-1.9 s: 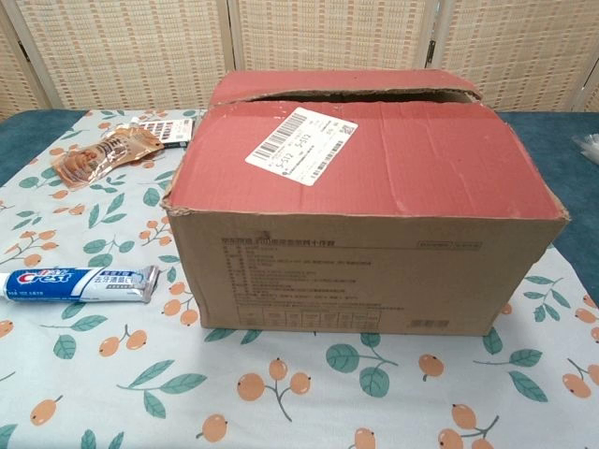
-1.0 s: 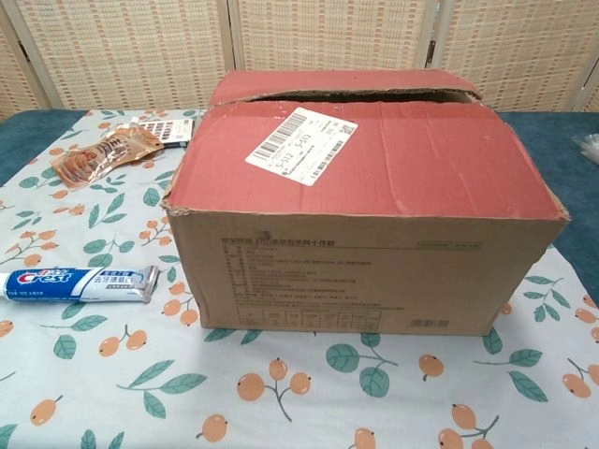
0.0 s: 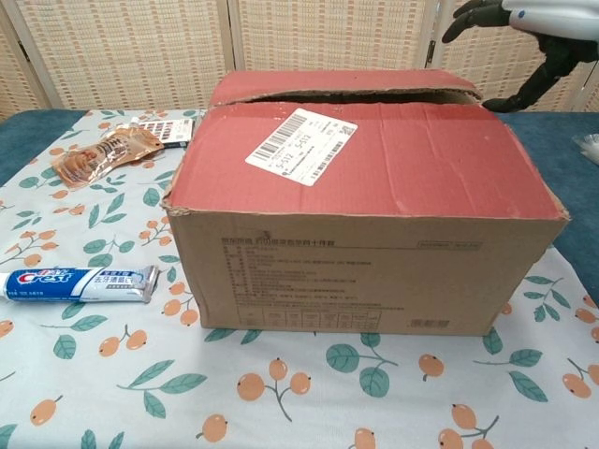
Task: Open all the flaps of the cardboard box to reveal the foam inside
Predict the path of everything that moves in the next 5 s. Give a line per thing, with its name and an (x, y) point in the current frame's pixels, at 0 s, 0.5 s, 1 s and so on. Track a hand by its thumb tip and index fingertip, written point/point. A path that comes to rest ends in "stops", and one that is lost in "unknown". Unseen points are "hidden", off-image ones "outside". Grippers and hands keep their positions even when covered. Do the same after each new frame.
right robot hand: (484, 104)/(444, 40) (447, 104)/(401, 45) (428, 40)/(396, 0) (426, 4)/(398, 0) outside outside outside (495, 3)/(439, 1) (491, 42)/(431, 35) (503, 22)/(440, 18) (513, 0)/(447, 0)

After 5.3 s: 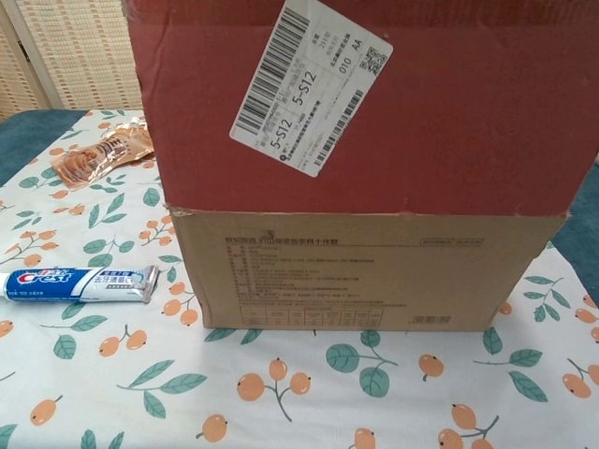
cardboard box with red flaps: (365, 200) (364, 214) (363, 234) stops
right robot hand: outside (558, 22)/(533, 0) (541, 51)/(514, 34) (411, 90)/(424, 78) (315, 100)/(357, 90) (280, 119)/(322, 111) (292, 128)/(334, 120) (306, 138)/(348, 128) outside outside outside

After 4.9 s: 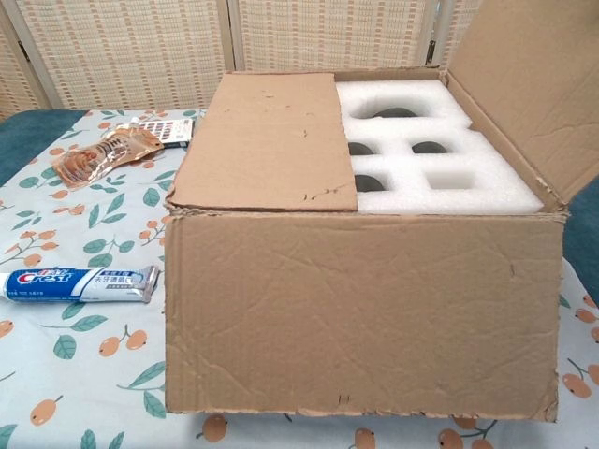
left robot hand: outside outside outside (148, 48)/(180, 105) (267, 37)/(278, 97) (323, 58)/(326, 111) (344, 75)/(344, 124) (337, 82)/(341, 123) (326, 67)/(331, 107) (301, 27)/(313, 63) (282, 0)/(298, 33)

